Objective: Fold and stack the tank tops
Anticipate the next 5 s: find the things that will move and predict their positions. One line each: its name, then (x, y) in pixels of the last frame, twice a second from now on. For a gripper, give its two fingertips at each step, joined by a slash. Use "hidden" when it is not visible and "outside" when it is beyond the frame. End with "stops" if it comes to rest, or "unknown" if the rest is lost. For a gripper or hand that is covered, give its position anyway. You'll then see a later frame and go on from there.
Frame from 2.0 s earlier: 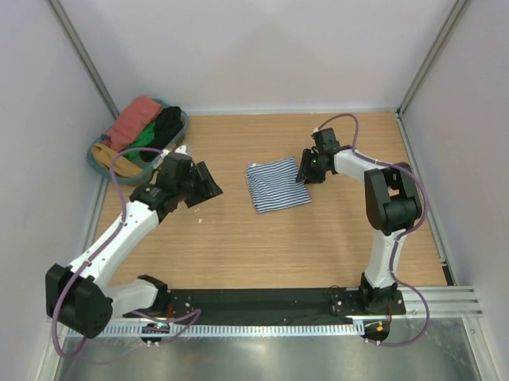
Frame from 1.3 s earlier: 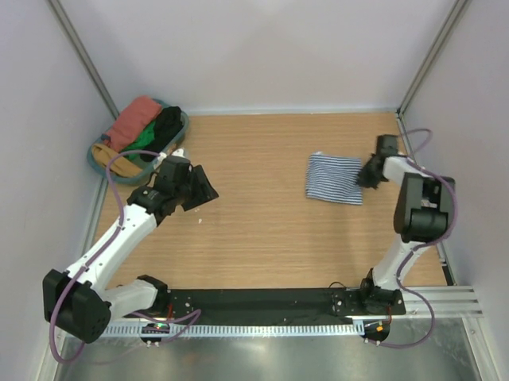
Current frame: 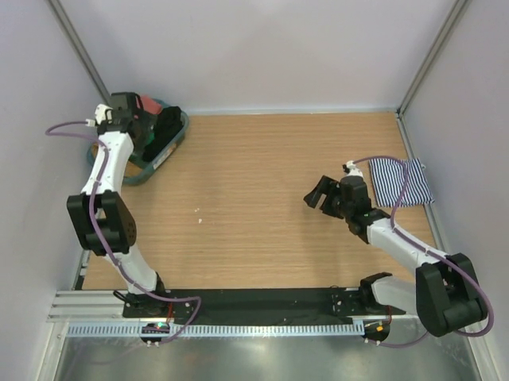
red printed tank top: (131, 122) (133, 122) (135, 123) (135, 128) (140, 126) (158, 131) (191, 160) (199, 166) (204, 165) (208, 168) (212, 175)
mustard tank top: (115, 160) (121, 161) (127, 158) (129, 157) (129, 154) (138, 158) (159, 190) (165, 197) (170, 197) stops
robot's left gripper: (143, 148)/(152, 124) (117, 158)/(120, 136) (119, 136)/(119, 135) (115, 129)/(115, 128) (115, 126)/(115, 125) (138, 114)/(140, 83) (159, 148)/(177, 126) (169, 176)/(192, 162) (189, 177)/(190, 177) (213, 180)/(241, 177) (150, 213)/(171, 194)

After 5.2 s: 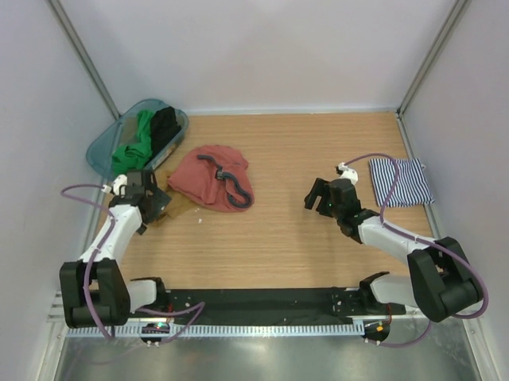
red printed tank top: (213, 178) (212, 179) (210, 183) (209, 184) (209, 184) (209, 184) (209, 184) (228, 185) (247, 196) (259, 205) (259, 205)
mustard tank top: (170, 197) (159, 197) (129, 198) (120, 173) (122, 151) (117, 148) (112, 151) stops
robot's left gripper: (147, 225)/(164, 204) (159, 203)/(160, 202) (118, 162)/(119, 161) (92, 78)/(92, 78) (101, 115)/(117, 88) (170, 173)/(194, 156) (179, 209)/(201, 195) (192, 200)/(212, 190) (215, 202)/(233, 195) (219, 200)/(238, 196) (224, 201)/(242, 197)
robot's right gripper: (306, 199)/(327, 204) (306, 199)/(327, 204) (306, 199)/(327, 205) (306, 199)/(327, 205) (305, 200)/(325, 205) (273, 199)/(287, 198) (218, 179)/(231, 176) (277, 188)/(277, 188) (324, 231)/(344, 238) (282, 207)/(300, 206) (259, 209)/(267, 207)

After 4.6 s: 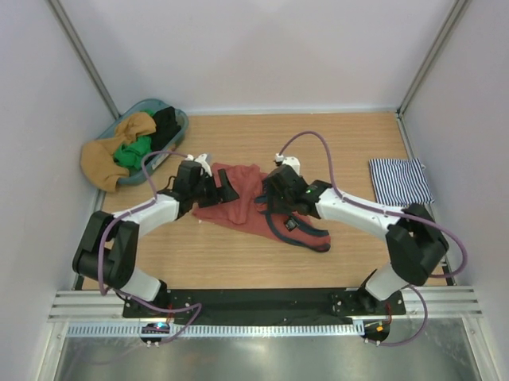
red printed tank top: (259, 205) (263, 204) (281, 198) (281, 198) (281, 198) (281, 198) (281, 198) (281, 198) (280, 179) (277, 144) (273, 165)
robot's left gripper: (220, 200)/(238, 196) (226, 200)/(242, 196) (237, 200)/(257, 201) (249, 205)/(271, 207) (235, 209)/(257, 208) (230, 198)/(253, 196) (219, 201)/(242, 198) (216, 203)/(240, 200) (213, 203)/(238, 200) (206, 193)/(232, 189) (213, 193)/(241, 190)
robot's right gripper: (270, 206)/(289, 204) (265, 205)/(265, 205) (280, 189)/(286, 188) (287, 199)/(295, 198) (288, 200)/(288, 200) (281, 117)/(281, 117) (282, 162)/(292, 161) (284, 210)/(296, 208) (286, 201)/(286, 201) (342, 85)/(342, 85) (281, 125)/(281, 125)

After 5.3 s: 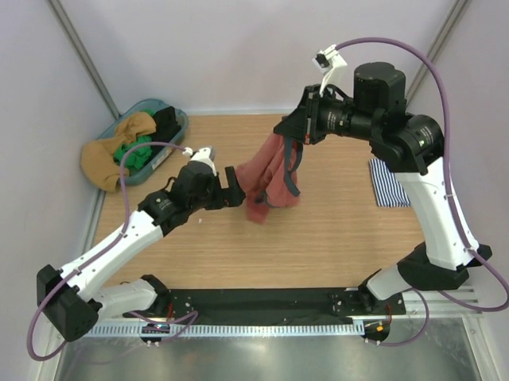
red printed tank top: (270, 176) (277, 177) (284, 178) (287, 176) (259, 167) (211, 169) (224, 196) (246, 171) (251, 166) stops
robot's left gripper: (218, 197)/(244, 194) (217, 197)/(243, 196) (245, 209)/(259, 210) (252, 206)/(263, 207) (215, 167)/(215, 166) (116, 139)/(116, 139) (169, 143)/(169, 142) (228, 110)/(249, 98) (229, 156)/(256, 151) (246, 207)/(272, 212) (254, 216)/(273, 222)
robot's right gripper: (275, 129)/(275, 129) (276, 121)/(277, 121) (278, 117)/(279, 117) (283, 115)/(283, 114) (296, 108)/(296, 108) (289, 137)/(290, 137) (296, 168)/(296, 168) (314, 132)/(329, 144) (297, 161)/(316, 165) (285, 186)/(304, 185) (291, 184)/(291, 184)

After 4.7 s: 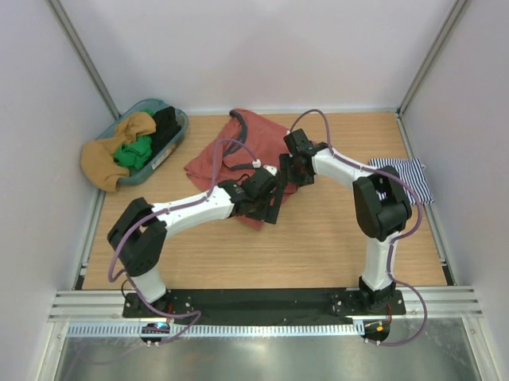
red printed tank top: (251, 166) (251, 166) (251, 177) (249, 185) (247, 190) (247, 191) (256, 188) (263, 187) (264, 192) (264, 195) (262, 198)
robot's left gripper: (252, 213)/(274, 219) (258, 219)/(270, 223) (252, 237)/(252, 238) (243, 250)/(244, 250) (241, 256)/(241, 256) (242, 258)/(242, 258) (245, 262)/(245, 262) (251, 269)/(251, 269) (253, 275)/(253, 275) (255, 280)/(255, 280) (256, 285)/(256, 285)
robot's right gripper: (285, 186)/(300, 185) (290, 184)/(290, 184) (288, 162)/(298, 163) (270, 202)/(288, 198) (264, 215)/(281, 207) (272, 221)/(273, 220) (295, 159)/(295, 159) (340, 140)/(357, 149) (307, 137)/(325, 143) (308, 147)/(319, 152) (308, 146)/(308, 146)

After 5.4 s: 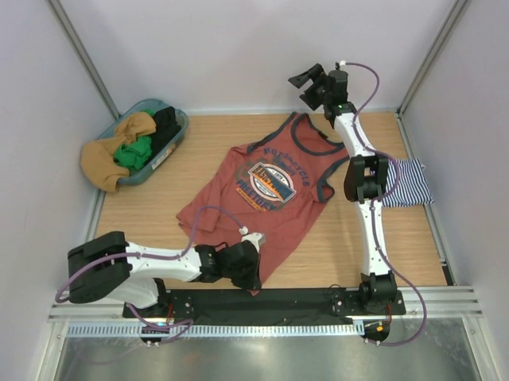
red printed tank top: (265, 196) (265, 196) (265, 196) (265, 196) (265, 196) (265, 196) (264, 192) (274, 186) stops
robot's left gripper: (260, 288)/(260, 288) (264, 288)/(264, 288) (264, 288)/(264, 288) (262, 287)/(268, 289) (224, 246)/(248, 247) (200, 222)/(215, 220) (202, 186)/(202, 186) (218, 149)/(225, 147) (197, 156)/(215, 150) (196, 222)/(209, 214) (193, 242)/(207, 230)
robot's right gripper: (290, 82)/(300, 97) (314, 121)/(323, 128) (321, 193)/(331, 197) (315, 194)/(327, 197) (320, 194)/(320, 194) (321, 196)/(321, 196) (330, 213)/(330, 213) (327, 229)/(338, 236) (313, 197)/(325, 202) (249, 178)/(262, 178) (214, 188)/(229, 184)

